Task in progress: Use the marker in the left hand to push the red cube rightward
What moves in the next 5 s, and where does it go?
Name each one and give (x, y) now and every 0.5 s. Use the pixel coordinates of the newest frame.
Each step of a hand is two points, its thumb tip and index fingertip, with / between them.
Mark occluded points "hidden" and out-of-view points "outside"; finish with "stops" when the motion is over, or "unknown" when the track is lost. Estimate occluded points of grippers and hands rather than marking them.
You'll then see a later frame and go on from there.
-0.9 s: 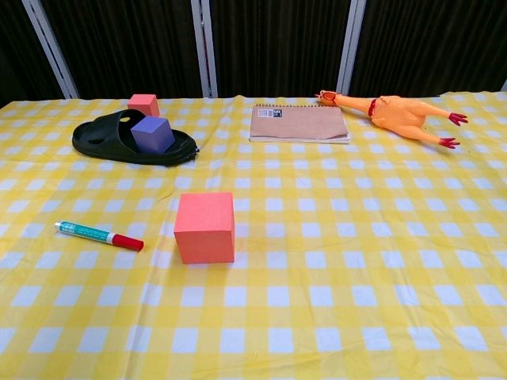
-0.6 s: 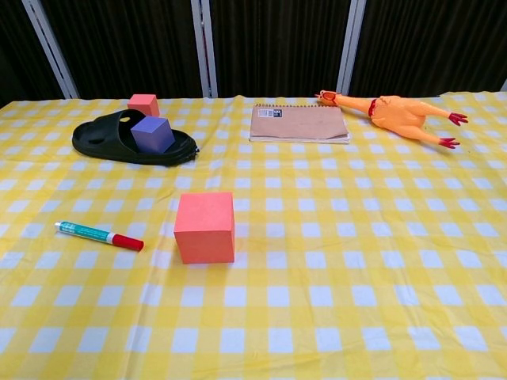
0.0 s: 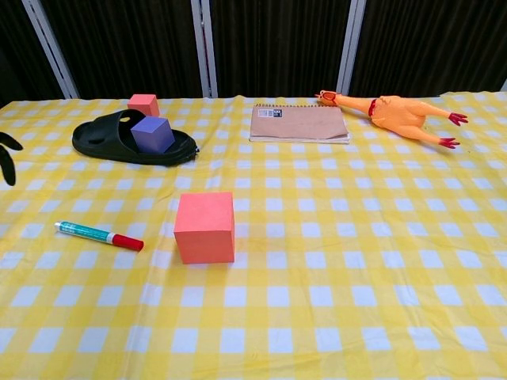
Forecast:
teal marker with red cap: (99, 236) (99, 236) (99, 235) (97, 231) (97, 228) (129, 229) (174, 229) (186, 235) (200, 237) (237, 239) (244, 235)
large red cube: (205, 227) (205, 227) (205, 227) (205, 227) (205, 227) (205, 227) (249, 232) (266, 235) (277, 237) (318, 239) (333, 241)
five-fingered robot hand: (0, 215)/(12, 184) (55, 228)/(69, 201) (83, 240)/(90, 223) (81, 235)/(86, 222) (82, 236)/(84, 223) (113, 237)/(114, 224) (159, 237)/(159, 224) (170, 242)/(171, 230) (183, 244)/(184, 231) (218, 245)/(220, 232) (225, 240)/(227, 227)

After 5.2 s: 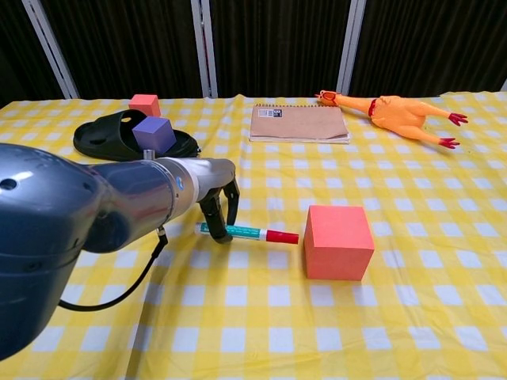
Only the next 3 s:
teal marker with red cap: (246, 233) (272, 237) (310, 236) (330, 246) (307, 230) (186, 189) (88, 188)
large red cube: (338, 242) (355, 244) (394, 249) (417, 256) stops
five-fingered robot hand: (228, 238)/(230, 226) (252, 242)/(254, 229) (289, 241)/(292, 227) (309, 251)/(312, 237) (286, 236)/(289, 222) (167, 195)/(171, 180) (72, 196)/(74, 182)

